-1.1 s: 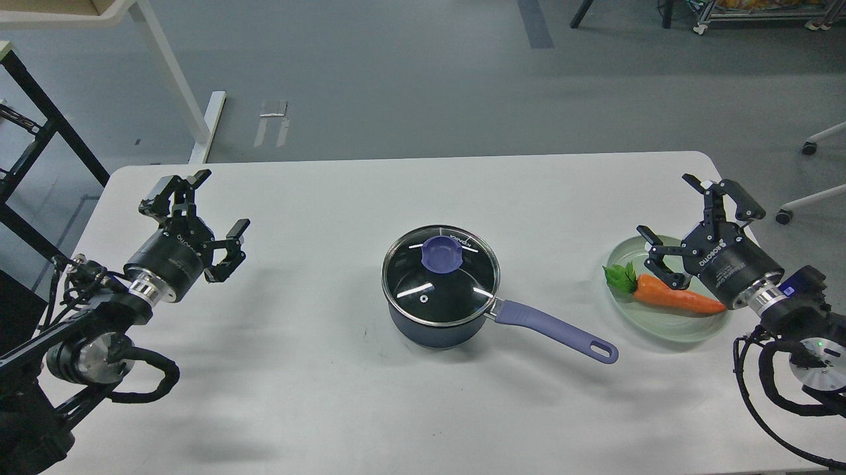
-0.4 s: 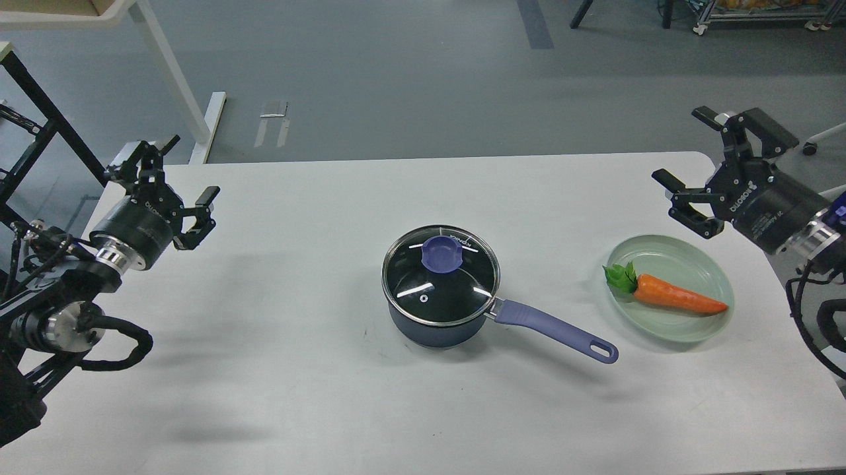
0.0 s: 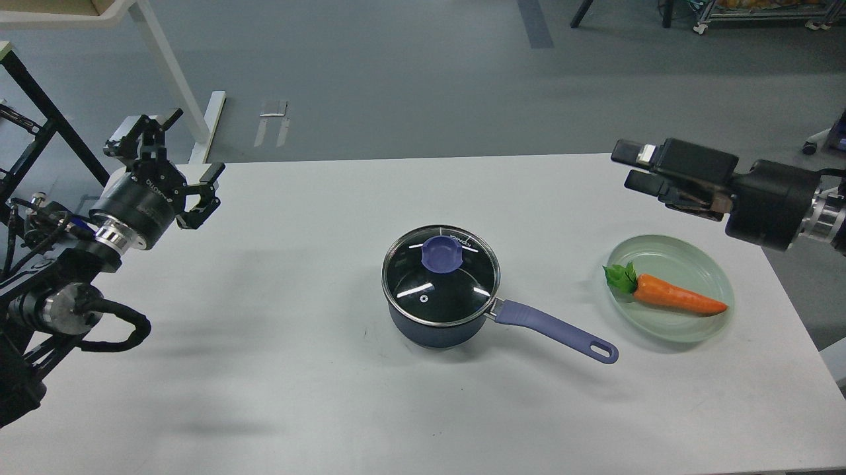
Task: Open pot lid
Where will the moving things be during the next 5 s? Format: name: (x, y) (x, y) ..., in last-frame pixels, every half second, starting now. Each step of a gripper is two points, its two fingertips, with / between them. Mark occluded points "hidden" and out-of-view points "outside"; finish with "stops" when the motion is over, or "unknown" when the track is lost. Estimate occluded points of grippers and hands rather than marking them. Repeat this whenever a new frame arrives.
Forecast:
glass lid with purple knob: (442, 276) (442, 276) (442, 276) (442, 276) (442, 276) (439, 279) (436, 282) (436, 282) (436, 282) (434, 280) (416, 260)
robot's left gripper: (174, 111)/(214, 160) (188, 107)/(227, 157) (194, 108)/(232, 158) (205, 107)/(244, 157) (213, 108)/(251, 159) (276, 91)/(292, 140) (441, 227)/(412, 191) (478, 288)/(463, 230) (466, 287)/(448, 234) (465, 283)/(454, 251) (463, 264)/(457, 245)
robot's right gripper: (609, 163)/(623, 184) (585, 338)/(606, 290) (568, 357)/(582, 304) (557, 357)/(565, 325) (557, 352)/(563, 330) (559, 347)/(564, 329) stops

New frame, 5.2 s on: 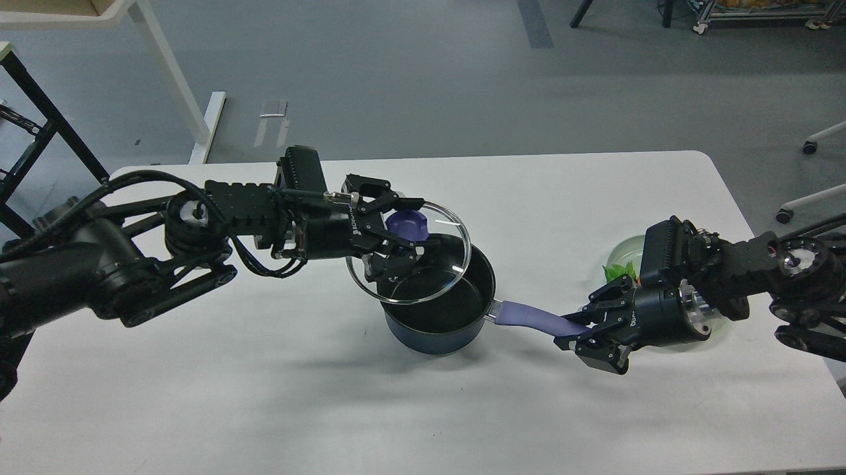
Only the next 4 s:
glass lid with purple knob: (408, 251) (288, 255) (236, 294) (231, 312) (231, 319) stops
robot's left gripper: (437, 237)/(430, 218) (292, 221)/(281, 203) (251, 280)/(238, 262) (252, 304)/(228, 275) (255, 284)/(220, 251) (218, 122)/(215, 162) (198, 86)/(222, 139) (228, 104)/(260, 156) (231, 137)/(266, 185)
robot's right gripper: (558, 345)/(563, 327) (558, 344)/(563, 325) (558, 344)/(563, 325) (559, 344)/(564, 326) (559, 344)/(564, 325) (563, 353)/(575, 313) (576, 268)/(605, 245) (644, 123)/(639, 174) (631, 130)/(596, 186)

